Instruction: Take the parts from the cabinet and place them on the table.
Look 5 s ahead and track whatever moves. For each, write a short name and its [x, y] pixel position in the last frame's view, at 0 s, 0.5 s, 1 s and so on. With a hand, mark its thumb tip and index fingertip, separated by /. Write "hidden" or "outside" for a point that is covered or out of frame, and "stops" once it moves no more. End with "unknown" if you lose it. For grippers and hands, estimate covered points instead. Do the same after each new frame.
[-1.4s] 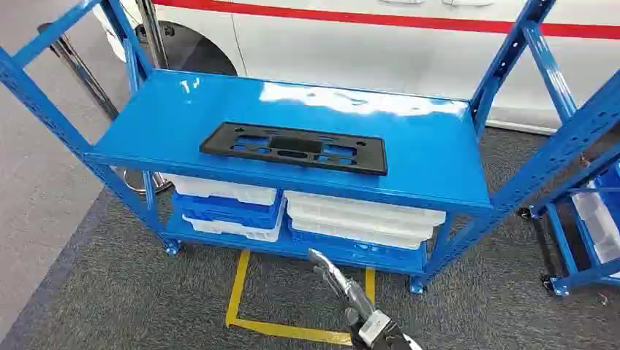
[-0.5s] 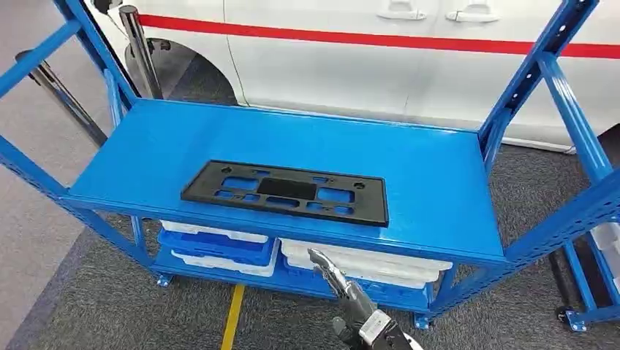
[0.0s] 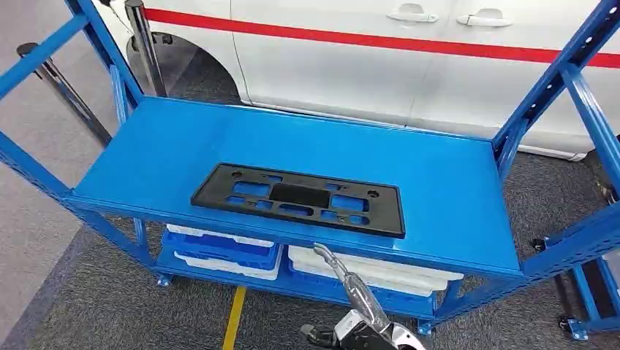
black license plate holder: [299, 199] [294, 200] [288, 200] [285, 199] [285, 198] [285, 197] [287, 199] [285, 206] [294, 201] [319, 185] [335, 175]
right robot hand: [302, 330]/[315, 246] [319, 300]/[323, 228] [336, 271]/[332, 210] [345, 257]/[336, 201] [348, 253]/[338, 198] [351, 240]/[346, 201] [354, 228]/[351, 202] [355, 223]/[350, 201] [363, 222]/[358, 200] [380, 215]/[380, 197] [391, 210]/[395, 195]

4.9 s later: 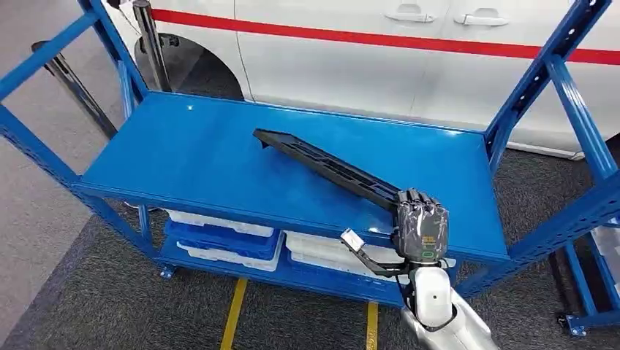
black license plate holder: [339, 173] [317, 185] [294, 197] [270, 206] [240, 209] [210, 212] [183, 214] [166, 218] [150, 221] stops
right robot hand: [393, 209]/[398, 194] [382, 215]/[385, 198] [370, 222]/[371, 203] [357, 231]/[356, 210] [333, 248]/[334, 230] [309, 266]/[313, 249] [288, 282]/[294, 266] [282, 289]/[288, 273] [276, 296]/[281, 279] stops

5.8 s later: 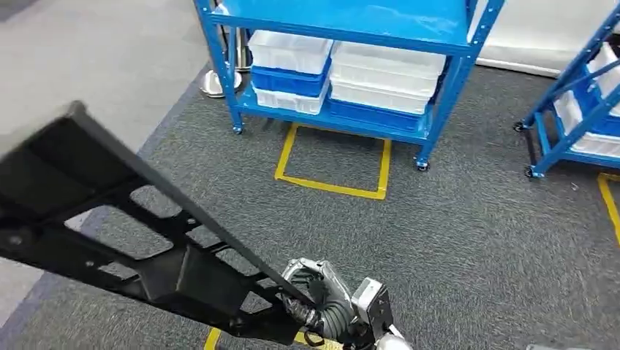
black license plate holder: [139, 234] [128, 247] [120, 257] [111, 278] [108, 286] [107, 296] [108, 299] [108, 296] [108, 294] [104, 290] [102, 290]
right robot hand: [283, 300]/[284, 279] [277, 303]/[277, 282] [272, 303]/[272, 284] [265, 304]/[263, 285] [265, 306]/[262, 287] [267, 312]/[262, 291] [267, 315]/[264, 294] [266, 313]/[263, 294] [265, 312]/[263, 293] [260, 308]/[258, 288] [259, 306]/[255, 286]

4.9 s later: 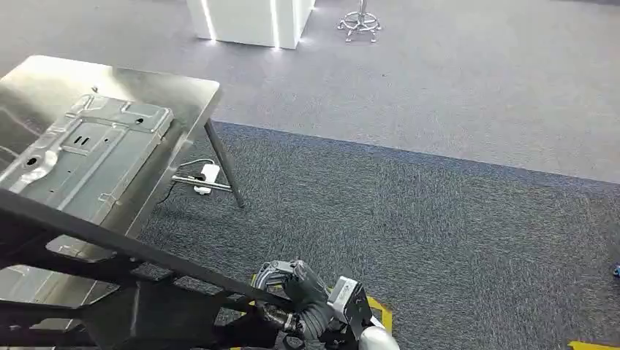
black license plate holder: [103, 290] [101, 291] [100, 290] [101, 289] [104, 291] [105, 295] [110, 275] [126, 223] [166, 126] [216, 95] [252, 124]
right robot hand: [260, 306]/[256, 286] [258, 306]/[254, 285] [258, 306]/[254, 284] [257, 305]/[253, 284] [259, 307]/[256, 286] [260, 307]/[256, 287] [261, 296]/[258, 276] [263, 246]/[259, 227] [276, 156]/[280, 140] [296, 119]/[300, 100] [313, 126]/[311, 102]

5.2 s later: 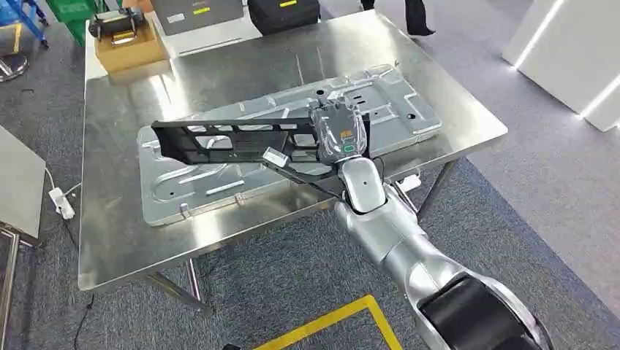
black license plate holder: [261, 139] [264, 146] [263, 148] [263, 141] [278, 111] [291, 89] [293, 93] [288, 110] [281, 140] [275, 153] [284, 148]
right robot hand: [317, 131]/[313, 106] [321, 135]/[318, 109] [318, 134]/[314, 110] [324, 126]/[319, 104] [355, 112]/[354, 90] [378, 106]/[381, 83] [374, 109]/[378, 86] [359, 123]/[364, 97] [355, 137]/[359, 99] [351, 136]/[364, 86] [338, 138]/[345, 96]

